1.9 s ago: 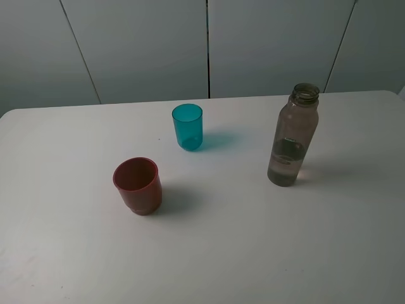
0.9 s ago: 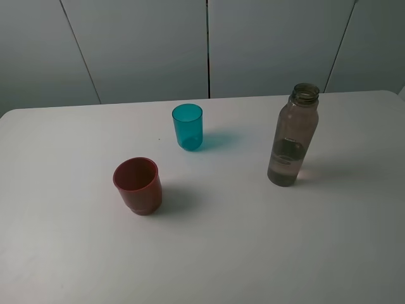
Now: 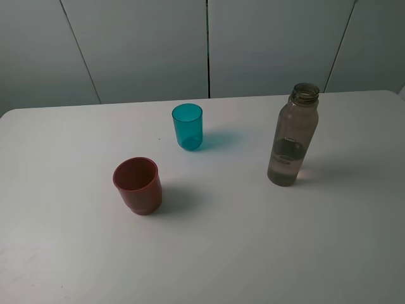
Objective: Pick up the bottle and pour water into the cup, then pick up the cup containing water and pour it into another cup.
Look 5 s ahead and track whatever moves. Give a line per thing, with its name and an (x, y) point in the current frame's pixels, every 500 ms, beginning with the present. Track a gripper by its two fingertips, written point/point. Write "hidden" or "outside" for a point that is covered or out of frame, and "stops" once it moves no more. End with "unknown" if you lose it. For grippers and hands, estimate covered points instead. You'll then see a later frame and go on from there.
smoky transparent bottle: (293, 136) (293, 136) (293, 136) (293, 136) (293, 136) (293, 136) (294, 136) (295, 135) (299, 134) (286, 106) (271, 88)
black robot gripper: outside (357, 95)/(402, 98) (303, 155)/(355, 144) (279, 151)/(329, 136) (270, 145)/(317, 134) (263, 132)/(310, 124) (270, 132)/(304, 128) (271, 132)/(305, 127) (274, 132)/(308, 127) (262, 111)/(296, 97) (249, 99)/(278, 75)

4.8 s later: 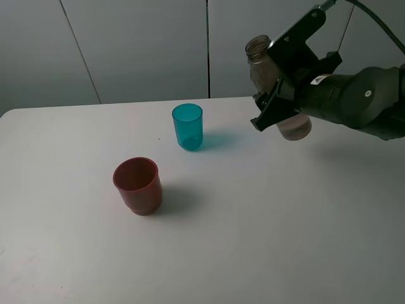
smoky transparent bottle: (278, 89) (261, 86) (243, 84) (240, 81) (240, 79) (239, 77) (234, 71) (231, 67) (231, 66) (231, 64) (231, 61)
black robot gripper: (255, 98)/(288, 79) (241, 101)/(264, 69) (226, 103)/(239, 59) (225, 105)/(232, 58) (229, 106)/(231, 59) (231, 105)/(228, 59) (227, 100)/(222, 54) (225, 97)/(218, 52) (226, 96)/(217, 52) (227, 94)/(215, 52) (228, 91)/(214, 50)

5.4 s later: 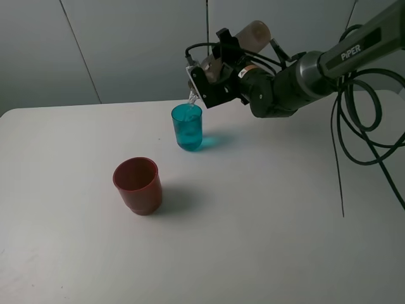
smoky transparent bottle: (230, 57) (224, 55) (220, 56) (219, 56) (228, 53) (252, 58) (263, 79) (260, 95) stops
black robot gripper: (231, 86)/(213, 47) (229, 82)/(205, 46) (225, 82)/(201, 49) (225, 83)/(201, 49) (221, 78)/(229, 33) (232, 65)/(266, 50) (244, 82)/(277, 73) (240, 96)/(275, 89) (233, 83)/(278, 75) (222, 36)/(269, 26) (205, 83)/(244, 66)

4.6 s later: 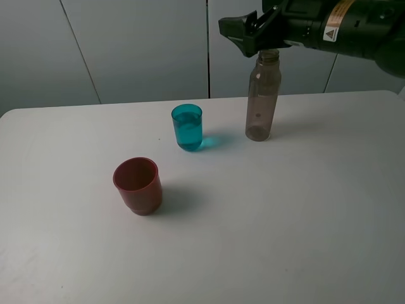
teal translucent cup: (188, 127) (188, 127) (188, 127) (188, 127) (188, 125) (187, 123) (188, 123) (189, 120) (193, 109) (190, 110) (182, 117)
black robot gripper: (220, 27)/(267, 16) (201, 97)/(239, 78) (184, 148)/(215, 123) (176, 138)/(207, 116) (171, 134)/(201, 115) (171, 130)/(199, 117) (171, 130)/(199, 117) (171, 127)/(200, 113) (175, 120)/(208, 104) (173, 124)/(205, 102) (169, 134)/(197, 106)

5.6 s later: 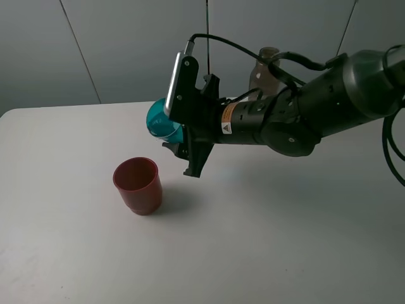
teal translucent cup: (173, 125) (160, 131) (152, 134) (150, 128) (147, 122) (145, 119) (143, 116) (142, 116) (141, 118) (140, 119) (156, 108)
black robot gripper: (163, 145)/(187, 110) (157, 155)/(170, 107) (155, 160)/(158, 104) (158, 155)/(154, 98) (160, 148)/(149, 92) (161, 143)/(145, 91) (162, 138)/(141, 89) (163, 135)/(133, 89) (164, 133)/(126, 92) (164, 133)/(125, 94) (163, 122)/(153, 89)

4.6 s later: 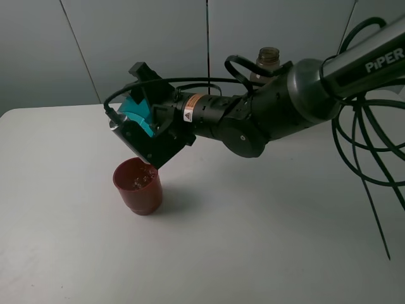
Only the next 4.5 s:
teal translucent cup: (140, 119) (160, 105) (180, 91) (190, 127) (187, 136) (182, 137) stops
black robot gripper: (164, 133)/(125, 94) (162, 119)/(160, 88) (161, 105)/(196, 83) (174, 141)/(203, 120) (174, 151)/(203, 125) (170, 131)/(203, 105) (192, 108)/(222, 87) (243, 111)/(258, 95) outside outside

